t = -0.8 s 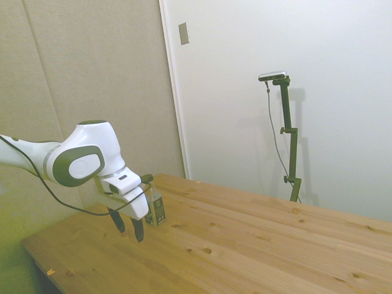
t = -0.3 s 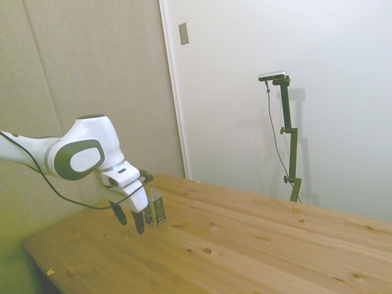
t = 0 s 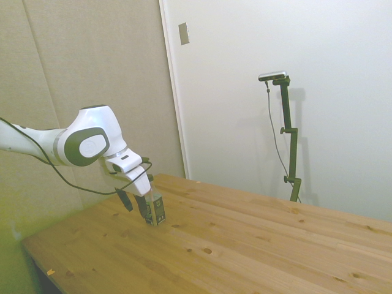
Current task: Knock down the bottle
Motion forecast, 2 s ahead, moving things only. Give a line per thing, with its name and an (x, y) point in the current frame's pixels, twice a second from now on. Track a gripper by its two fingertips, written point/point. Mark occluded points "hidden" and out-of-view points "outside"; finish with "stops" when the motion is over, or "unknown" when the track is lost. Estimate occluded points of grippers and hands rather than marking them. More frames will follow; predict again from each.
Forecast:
clear bottle with dark cap and label: (153, 204) (153, 204) (153, 204) (162, 202) (170, 199)
gripper: (145, 213)/(130, 207) (142, 198)/(134, 195) (141, 189)/(140, 189) (150, 182)/(150, 182) (163, 174)/(163, 174)

